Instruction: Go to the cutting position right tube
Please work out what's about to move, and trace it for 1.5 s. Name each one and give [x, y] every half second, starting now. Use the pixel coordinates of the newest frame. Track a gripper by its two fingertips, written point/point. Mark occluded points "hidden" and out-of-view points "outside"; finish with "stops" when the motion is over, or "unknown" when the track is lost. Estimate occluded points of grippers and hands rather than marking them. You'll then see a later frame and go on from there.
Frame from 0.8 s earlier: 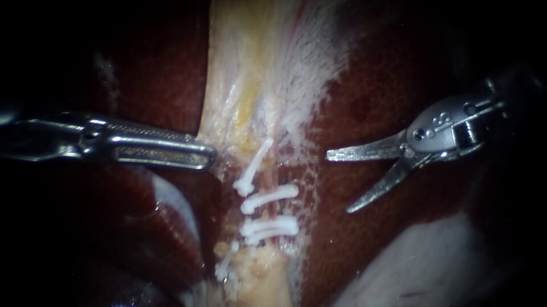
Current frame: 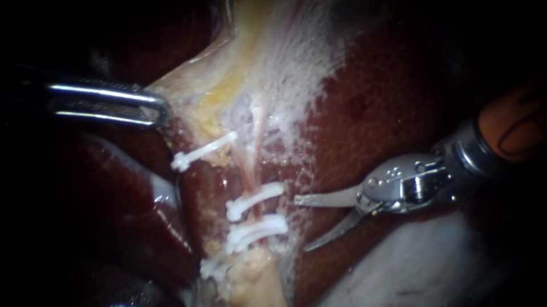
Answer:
right gripper: [295, 200]/[304, 249] [279, 200]/[286, 246] [262, 208]/[266, 238] [245, 218]/[244, 238]

